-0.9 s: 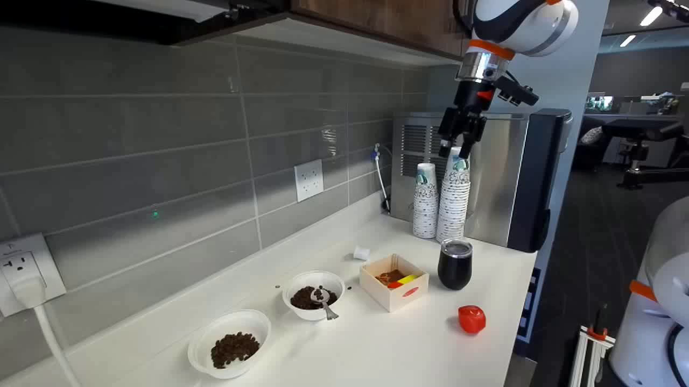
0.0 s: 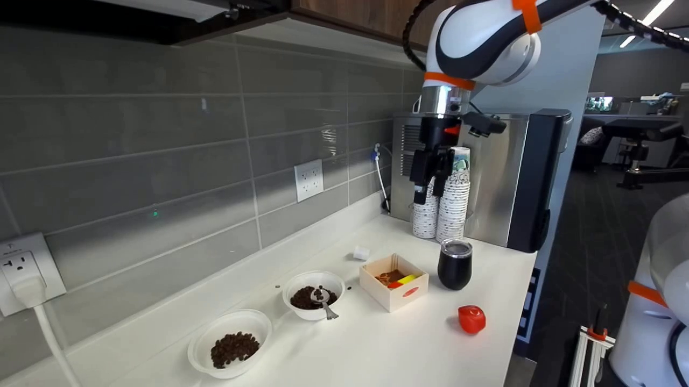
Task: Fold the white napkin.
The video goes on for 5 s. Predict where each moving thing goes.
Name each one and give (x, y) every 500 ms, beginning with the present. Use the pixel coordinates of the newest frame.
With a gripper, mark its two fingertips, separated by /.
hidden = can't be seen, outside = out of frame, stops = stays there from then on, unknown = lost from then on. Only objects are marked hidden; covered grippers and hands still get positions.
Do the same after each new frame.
white napkin: hidden hidden hidden hidden hidden hidden hidden hidden (276, 386) (359, 357) (404, 346)
gripper: (438, 196)/(422, 204) (401, 264)/(377, 287) (382, 370)/outside outside outside outside outside outside outside (373, 322)/(372, 324) (411, 310)/(411, 312)

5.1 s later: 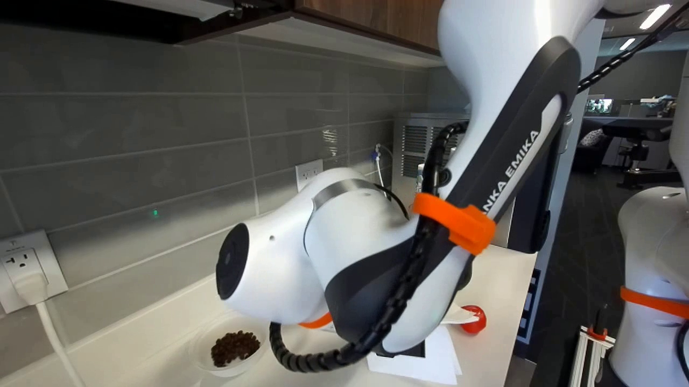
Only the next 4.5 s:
white napkin: (413, 344) (385, 370) hidden hidden hidden (342, 386) hidden hidden hidden (342, 386)
gripper: (412, 314)/(412, 316) (393, 360)/(393, 362) outside outside outside (335, 377)/outside (349, 383)/outside outside outside (336, 370)/outside

